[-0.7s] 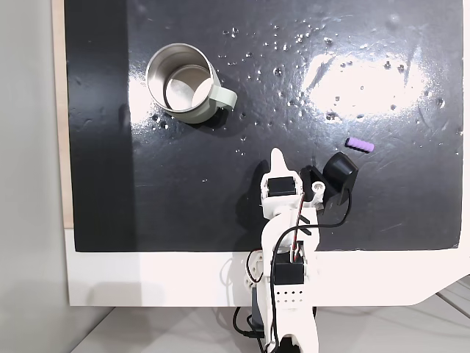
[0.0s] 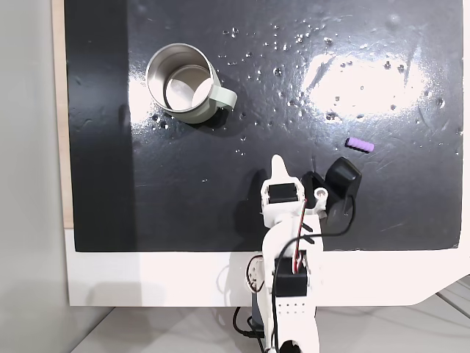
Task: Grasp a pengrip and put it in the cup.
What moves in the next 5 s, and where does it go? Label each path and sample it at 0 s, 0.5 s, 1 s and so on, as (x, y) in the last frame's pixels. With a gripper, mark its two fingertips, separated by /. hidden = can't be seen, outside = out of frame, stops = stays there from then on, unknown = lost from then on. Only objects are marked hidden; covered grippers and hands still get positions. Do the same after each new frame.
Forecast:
gripper: (282, 156)/(282, 156) (328, 161)/(328, 160) (363, 153)/(365, 137) (363, 167)/(363, 143) (370, 161)/(370, 136) (371, 155)/(371, 132) (366, 152)/(366, 129) (362, 151)/(361, 138) (359, 150)/(359, 149) (326, 120)/(326, 119) (256, 77)/(256, 76)

